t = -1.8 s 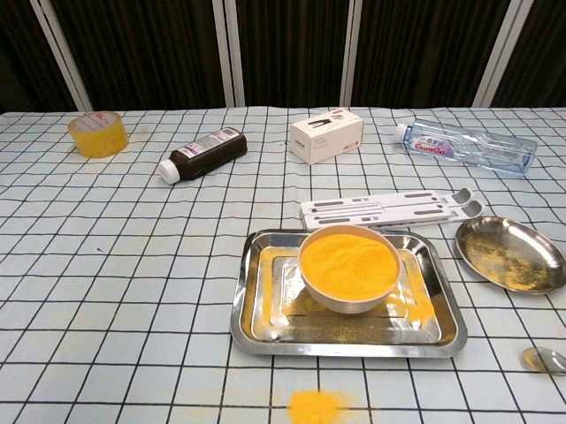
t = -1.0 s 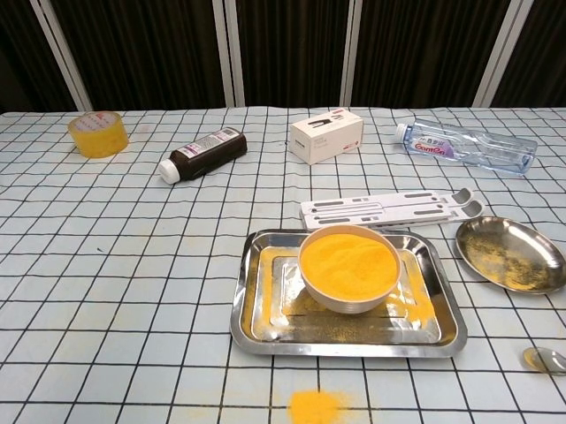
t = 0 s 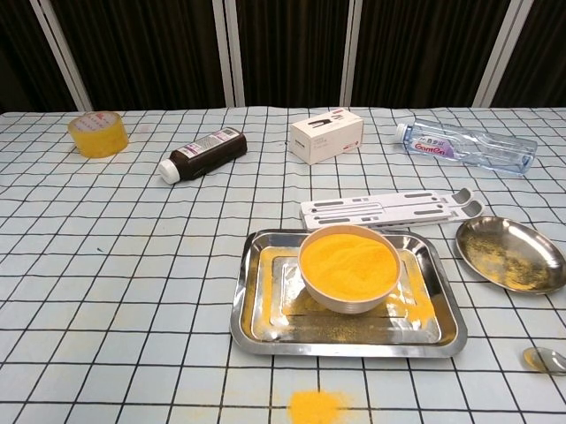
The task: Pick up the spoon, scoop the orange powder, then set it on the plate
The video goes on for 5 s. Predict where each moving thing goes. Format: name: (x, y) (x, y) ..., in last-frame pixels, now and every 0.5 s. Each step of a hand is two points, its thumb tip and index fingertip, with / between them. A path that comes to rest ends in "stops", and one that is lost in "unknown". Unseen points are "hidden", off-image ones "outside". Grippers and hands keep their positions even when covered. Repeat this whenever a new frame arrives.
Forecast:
clear plastic spoon: (552, 362) (552, 362) (554, 364) (553, 358) (538, 297) (496, 248) (425, 263) (402, 259) (384, 251) (383, 256) (383, 260)
right robot hand: outside outside outside outside outside (548, 268)/(549, 252) (475, 276)/(473, 260) (448, 269)/(448, 254) (432, 256)/(430, 242) (444, 262)/(432, 238) (452, 277)/(434, 246)

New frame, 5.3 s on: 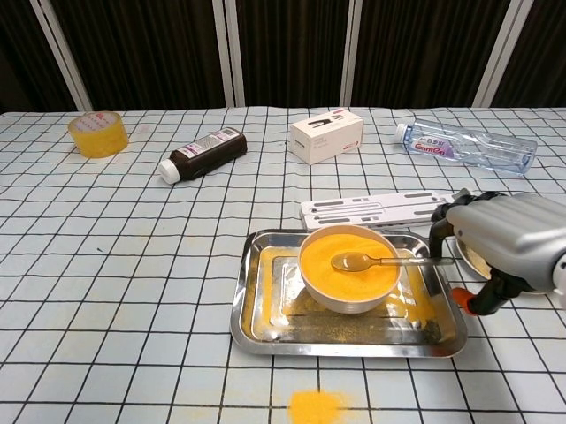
right robot hand: (455, 293)/(436, 261) (440, 264)/(413, 214) (423, 266)/(402, 229) (416, 270)/(397, 236) (419, 267)/(402, 234) (416, 269)/(400, 239) (416, 266)/(403, 242) (418, 269)/(408, 250) (419, 269)/(413, 257) (420, 261)/(416, 257) (421, 259)/(418, 255)

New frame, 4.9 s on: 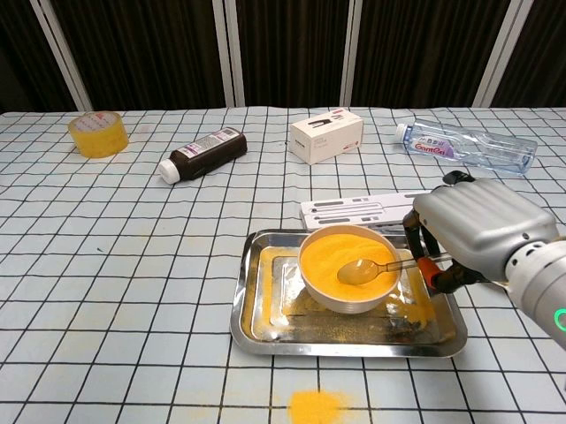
clear plastic spoon: (386, 267) (382, 251) (378, 244) (370, 245) (381, 256) (397, 262) (394, 243) (398, 257) (401, 272) (397, 253) (395, 236)
right robot hand: (422, 261)/(419, 258) (417, 251)/(414, 245) (414, 246)/(410, 239) (408, 237)/(402, 231) (415, 248)/(409, 242) (429, 255)/(424, 249) (429, 236)/(422, 229) (436, 248)/(429, 241) (440, 267)/(434, 259) (435, 246)/(429, 239) (435, 229)/(429, 222)

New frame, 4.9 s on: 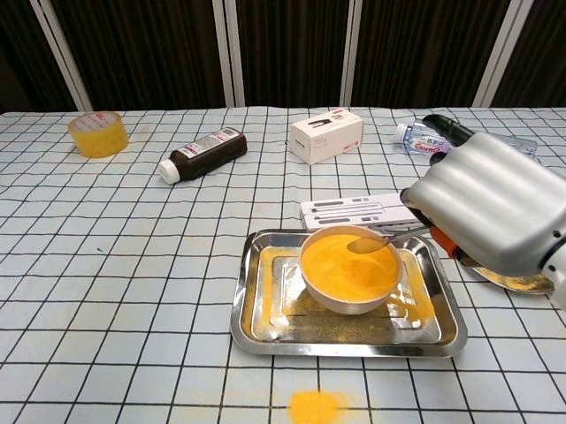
clear plastic spoon: (393, 238) (402, 226) (394, 250) (389, 231) (405, 226) (404, 232) (394, 233) (390, 231) (388, 241) (386, 243) (392, 260)
right robot hand: (433, 231)/(427, 224) (440, 221)/(434, 215) (429, 245)/(423, 238) (427, 226)/(422, 219) (441, 225)/(437, 218) (441, 232)/(437, 226) (432, 232)/(427, 226) (424, 230)/(420, 223) (419, 241)/(415, 233) (420, 242)/(415, 234) (430, 258)/(425, 251)

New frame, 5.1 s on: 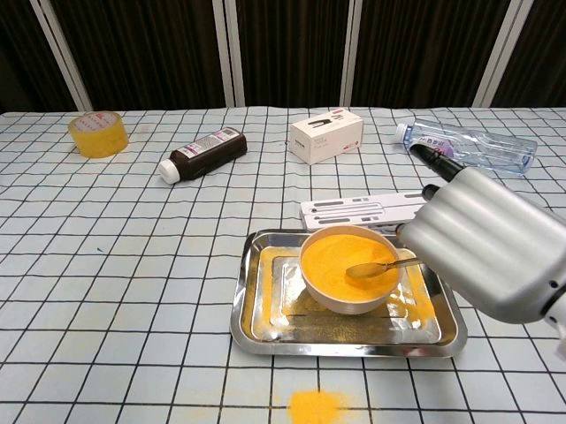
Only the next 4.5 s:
clear plastic spoon: (394, 265) (397, 267) (397, 252) (396, 249) (412, 235) (471, 202) (507, 238) (528, 252) (534, 266) (532, 265)
right robot hand: (432, 262)/(427, 255) (431, 265)/(426, 257) (433, 251)/(428, 244) (437, 249)/(431, 241) (456, 234)/(451, 227) (516, 204)/(511, 196) (549, 242)/(544, 234) (564, 257)/(562, 245) (564, 269)/(564, 245) (564, 268)/(564, 234)

